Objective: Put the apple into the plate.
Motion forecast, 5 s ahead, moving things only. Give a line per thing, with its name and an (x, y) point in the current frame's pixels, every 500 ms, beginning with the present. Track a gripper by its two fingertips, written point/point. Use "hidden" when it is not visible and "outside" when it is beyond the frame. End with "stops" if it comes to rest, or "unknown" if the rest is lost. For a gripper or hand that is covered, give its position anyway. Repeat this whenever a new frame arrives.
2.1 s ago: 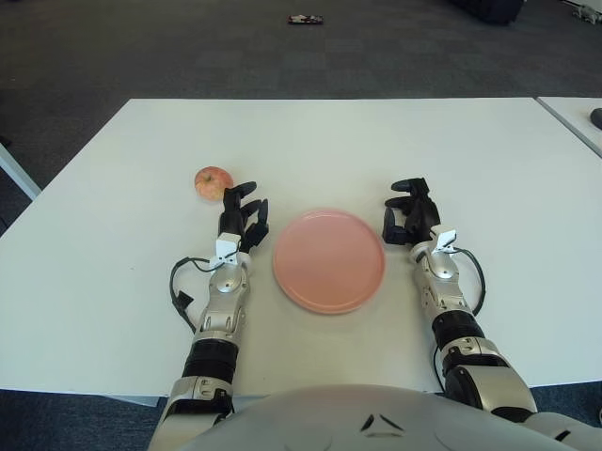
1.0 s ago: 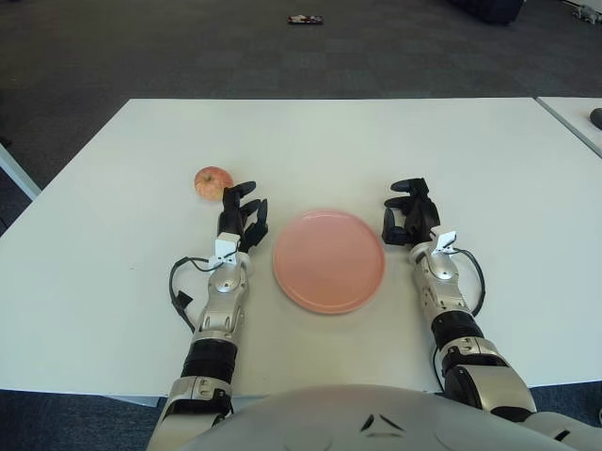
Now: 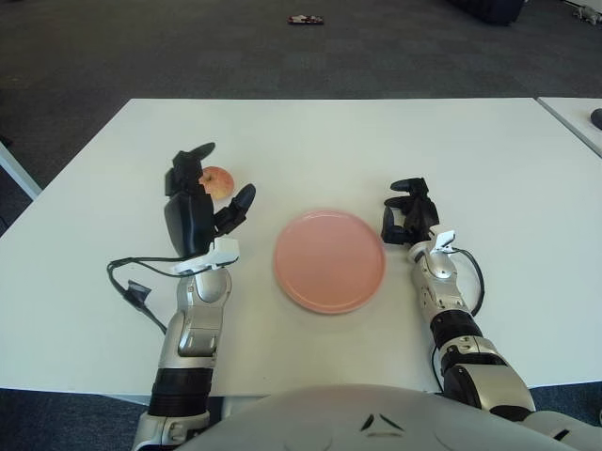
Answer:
left gripper: (252, 186)/(214, 145) (232, 157)/(184, 107) (212, 128)/(154, 70) (199, 105)/(140, 43) (216, 115)/(185, 66) (226, 147)/(209, 116) (225, 162)/(209, 134) (225, 176)/(209, 152) (226, 180)/(214, 156) (227, 182)/(221, 157) (229, 183)/(224, 157)

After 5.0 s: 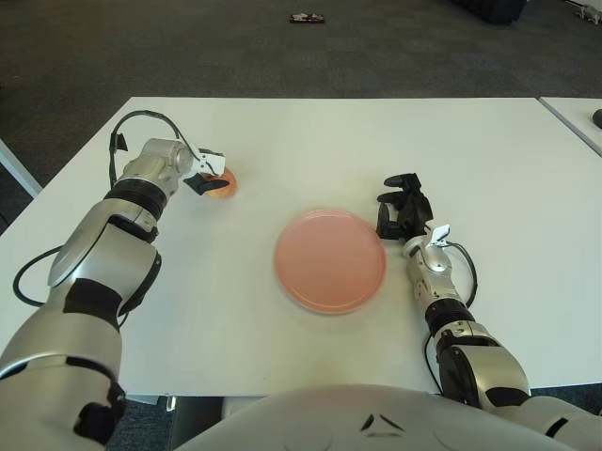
red-yellow apple: (218, 182) (222, 179) (222, 178) (223, 178) (218, 181) (212, 184) (206, 186) (197, 188) (188, 191) (187, 189) (192, 183)
left gripper: (229, 183)/(224, 157) (240, 187)/(233, 154) (239, 198)/(236, 149) (234, 206)/(241, 151) (228, 211)/(238, 157) (221, 212)/(230, 160) (216, 210)/(219, 161) (208, 209)/(207, 163) (198, 211)/(198, 165) (196, 210)/(197, 165) (204, 205)/(204, 162)

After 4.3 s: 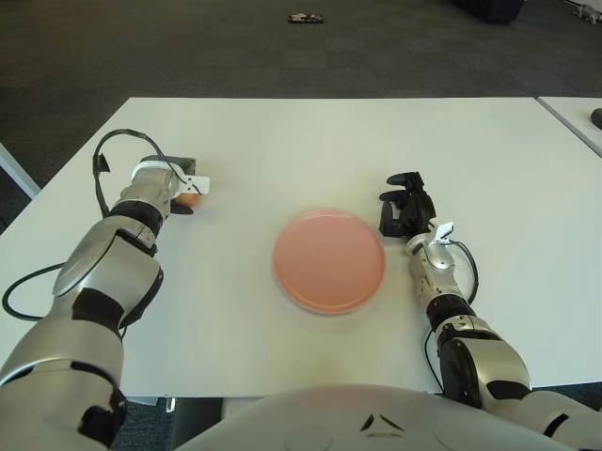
red-yellow apple: (184, 192) (190, 186) (196, 180) (202, 174) (211, 171) (214, 164) (229, 143) (243, 122) (260, 111) (292, 135) (310, 165)
left gripper: (193, 212)/(195, 166) (201, 207)/(201, 163) (208, 202)/(208, 160) (217, 197)/(215, 157) (226, 192)/(223, 154) (231, 182)/(226, 145) (245, 163)/(239, 121) (259, 143)/(252, 96) (275, 135)/(272, 82) (302, 164)/(311, 105) (313, 196)/(335, 141)

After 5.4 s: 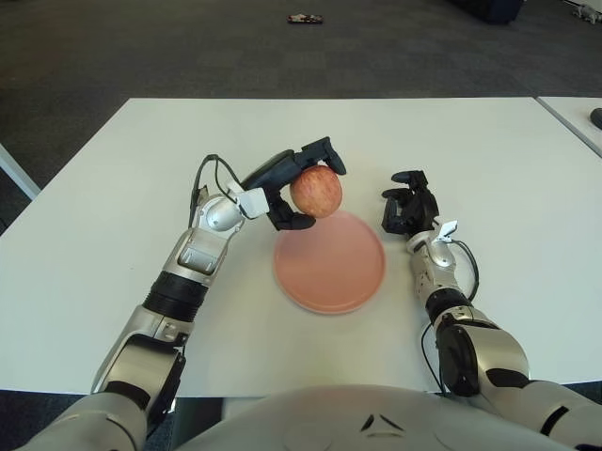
red-yellow apple: (316, 192) (311, 205) (308, 213) (307, 218) (310, 218) (312, 217) (313, 217) (313, 217) (312, 217) (321, 221) (335, 229)
left gripper: (314, 221)/(344, 173) (308, 233)/(339, 190) (305, 241)/(336, 202) (303, 245)/(334, 207) (305, 245)/(337, 206) (308, 244)/(339, 205) (309, 245)/(340, 205) (309, 245)/(340, 205) (309, 246)/(340, 206) (309, 247)/(344, 201) (310, 248)/(349, 193)

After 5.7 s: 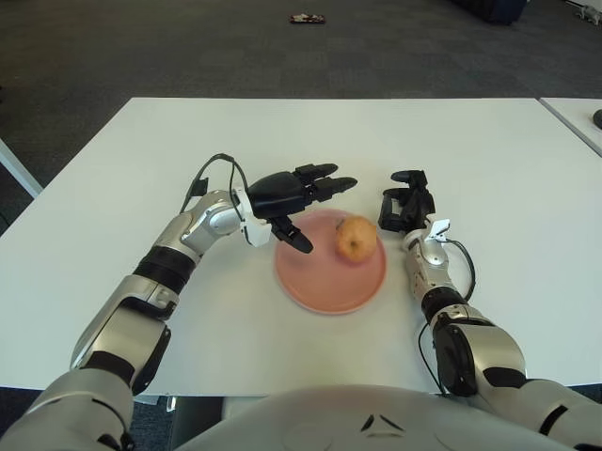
red-yellow apple: (356, 239) (355, 252) (332, 254) (315, 235) (314, 223) (318, 226) (311, 225) stops
left gripper: (311, 250)/(357, 181) (310, 246)/(353, 173) (309, 211)/(331, 135) (276, 140)/(271, 76) (232, 118)/(210, 82) (224, 128)/(208, 97) (236, 145)/(227, 119) (236, 159)/(231, 134) (241, 169)/(238, 148) (241, 177)/(237, 159) (241, 179)/(235, 162)

